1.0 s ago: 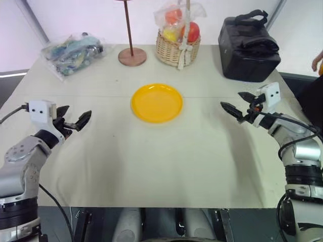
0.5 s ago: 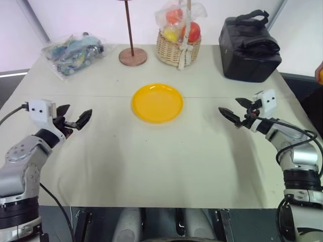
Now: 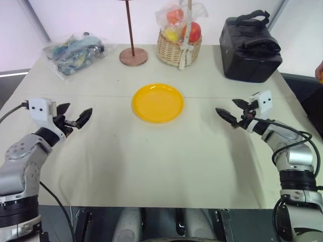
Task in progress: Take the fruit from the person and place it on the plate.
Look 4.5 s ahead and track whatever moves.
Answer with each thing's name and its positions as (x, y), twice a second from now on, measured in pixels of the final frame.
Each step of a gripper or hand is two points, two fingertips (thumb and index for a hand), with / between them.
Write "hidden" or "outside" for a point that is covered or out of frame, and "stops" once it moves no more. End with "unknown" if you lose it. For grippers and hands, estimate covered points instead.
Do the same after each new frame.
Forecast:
yellow-orange fruit: (322, 78) (316, 59) (243, 36) (218, 48) (206, 55) (203, 57) (202, 61) (179, 82) (159, 98) (156, 106)
left gripper: (92, 108)/(70, 103) (93, 108)/(71, 104) (92, 106)/(70, 101) (100, 101)/(80, 92) (109, 95)/(92, 80) (115, 95)/(100, 79) (117, 95)/(101, 79) (112, 111)/(96, 96) (109, 121)/(92, 109) (108, 121)/(90, 109)
right gripper: (216, 108)/(232, 100) (215, 107)/(232, 99) (213, 108)/(230, 99) (210, 92)/(221, 88) (206, 72)/(211, 73) (196, 65)/(201, 69) (193, 62)/(199, 65) (171, 84)/(183, 81) (151, 102)/(166, 94) (147, 94)/(165, 84)
person's hand: (322, 71)/(318, 79) (322, 50)/(306, 64) (255, 33)/(222, 47) (229, 47)/(200, 53) (217, 54)/(185, 56) (215, 58)/(181, 58) (215, 63)/(179, 62) (240, 68)/(224, 66) (305, 101)/(297, 101) (322, 116)/(319, 117)

